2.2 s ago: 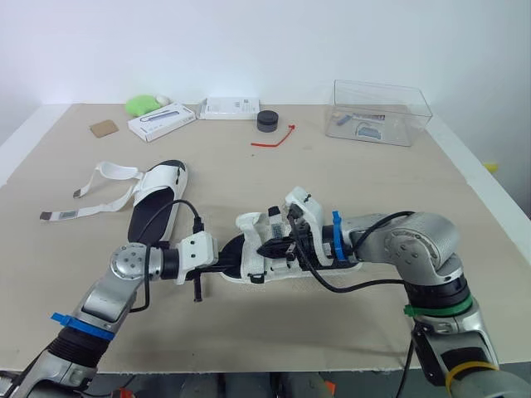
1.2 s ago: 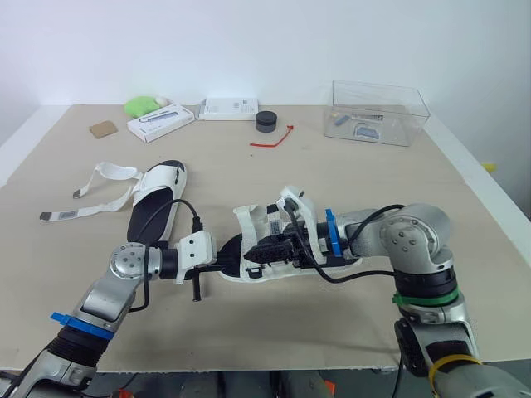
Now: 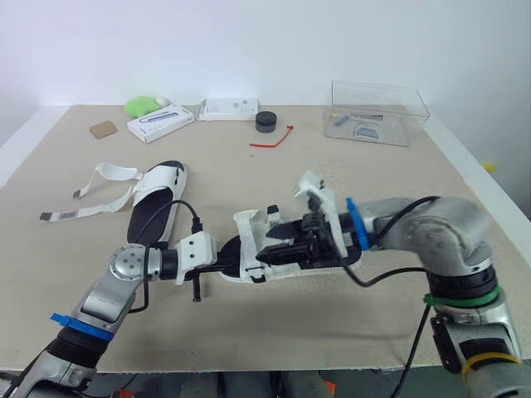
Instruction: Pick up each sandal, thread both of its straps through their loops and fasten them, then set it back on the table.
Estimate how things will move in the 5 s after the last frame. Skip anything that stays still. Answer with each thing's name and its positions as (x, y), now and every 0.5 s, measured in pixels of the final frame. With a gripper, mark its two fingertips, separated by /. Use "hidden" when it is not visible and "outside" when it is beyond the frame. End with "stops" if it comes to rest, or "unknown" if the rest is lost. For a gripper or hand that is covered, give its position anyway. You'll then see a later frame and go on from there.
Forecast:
white and black sandal: (285, 250) (281, 245) (277, 240) stops
right gripper: (265, 235)/(255, 257) (265, 250)/(253, 272) (264, 265)/(251, 288) (253, 275)/(252, 278) (269, 309)/(268, 312) (275, 276)/(278, 301) (276, 234)/(285, 281) (264, 267)/(279, 294) (254, 286)/(269, 300) (252, 269)/(254, 272) (241, 233)/(237, 235)

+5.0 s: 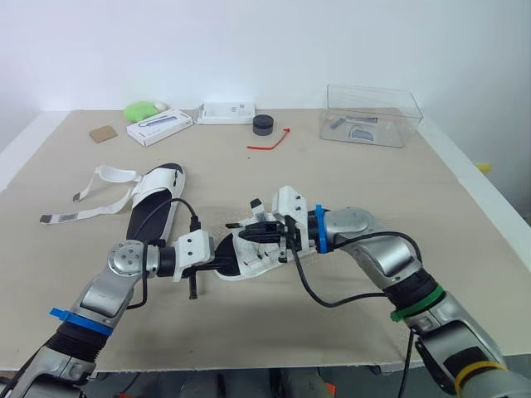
white and black sandal: (276, 240) (276, 240) (277, 240) (279, 240) (280, 240) (277, 241) (273, 241) (275, 226) (280, 194) (296, 194) (312, 195)
left gripper: (231, 263)/(229, 267) (232, 263)/(230, 267) (233, 263)/(230, 267) (234, 263)/(232, 267) (235, 263)/(232, 268) (230, 251)/(231, 267) (221, 232)/(230, 271) (220, 229)/(234, 274) (222, 226)/(239, 268) (229, 227)/(245, 269) (236, 229)/(251, 269)
right gripper: (241, 233)/(237, 235) (246, 217)/(240, 232) (240, 199)/(234, 225) (237, 188)/(233, 206) (265, 172)/(258, 195) (286, 178)/(283, 206) (284, 205)/(290, 231) (278, 197)/(285, 214) (299, 175)/(299, 181) (314, 171)/(312, 177) (328, 167)/(326, 172)

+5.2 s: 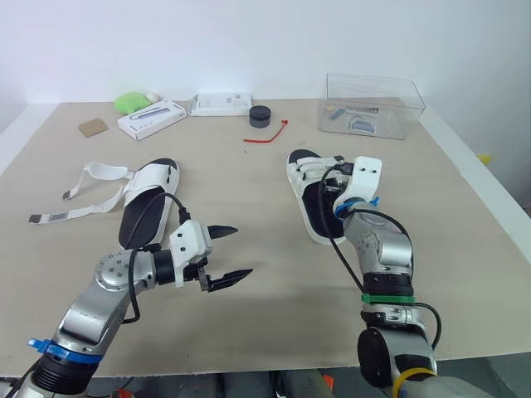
white and black sandal: (144, 201) (145, 201) (147, 200) (149, 199) (149, 197) (158, 194) (176, 212) (199, 242) (213, 260) stops
left gripper: (239, 230)/(254, 269) (209, 213)/(225, 242) (179, 195)/(197, 215) (149, 178)/(168, 187) (149, 172)/(171, 182) (174, 177)/(181, 183) (199, 213)/(203, 216) (209, 260)/(213, 264) (214, 283)/(218, 293) (206, 265)/(213, 289) (193, 240)/(202, 274)
right gripper: (334, 166)/(331, 171) (304, 176)/(303, 193) (274, 186)/(274, 215) (243, 197)/(246, 237) (238, 191)/(239, 231) (244, 190)/(242, 227) (256, 182)/(251, 215) (262, 190)/(257, 223) (267, 200)/(265, 231) (269, 223)/(268, 243) (263, 260)/(261, 261)

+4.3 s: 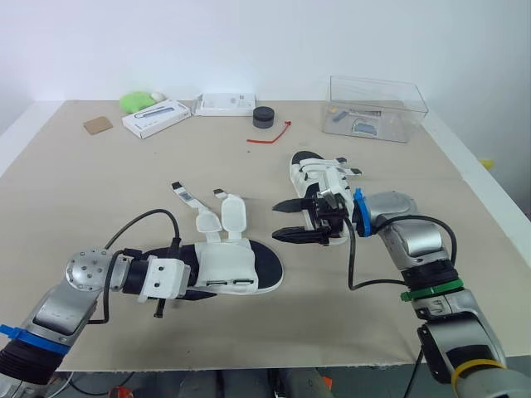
left gripper: (211, 275)/(217, 294) (198, 250)/(207, 280) (194, 227)/(199, 254) (202, 207)/(198, 212) (230, 197)/(226, 200) (219, 189)/(214, 194) (213, 205)/(210, 209) (225, 236)/(222, 239) (232, 258)/(228, 265) (223, 247)/(216, 272) (215, 250)/(215, 279)
right gripper: (271, 208)/(271, 235) (266, 245)/(264, 254) (263, 266)/(260, 263) (264, 261)/(261, 258) (264, 261)/(261, 258) (262, 261)/(260, 258) stops

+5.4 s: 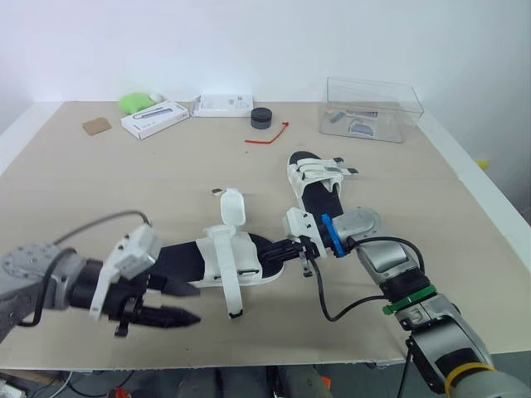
left gripper: (201, 293)/(202, 320) (233, 291)/(242, 311) (227, 308)/(234, 310) (226, 287)/(235, 304) (241, 287)/(251, 305) (243, 285)/(247, 284) (221, 256)/(224, 254) (223, 256)/(225, 254) (222, 255)/(225, 254) (222, 255)/(224, 254) (222, 260)/(224, 259)

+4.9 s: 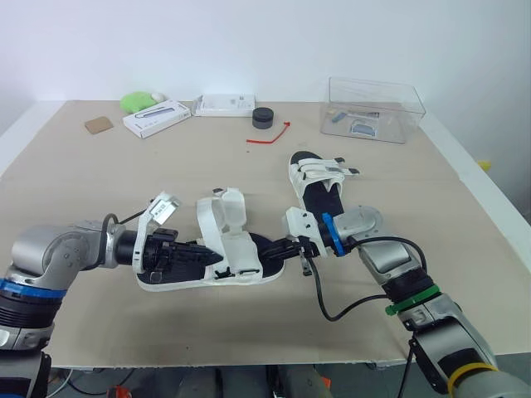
white and black sandal: (212, 252) (212, 253) (212, 259) (212, 260) (212, 262) (212, 263) (212, 263) (213, 260) (216, 251) stops
left gripper: (222, 259)/(224, 258) (223, 265)/(226, 264) (228, 278)/(231, 277) (230, 276)/(234, 274) (231, 275)/(237, 271) (230, 280)/(237, 283) (228, 290)/(236, 303) (231, 289)/(241, 302) (228, 288)/(236, 296) (225, 312)/(228, 311) (230, 334)/(233, 334)

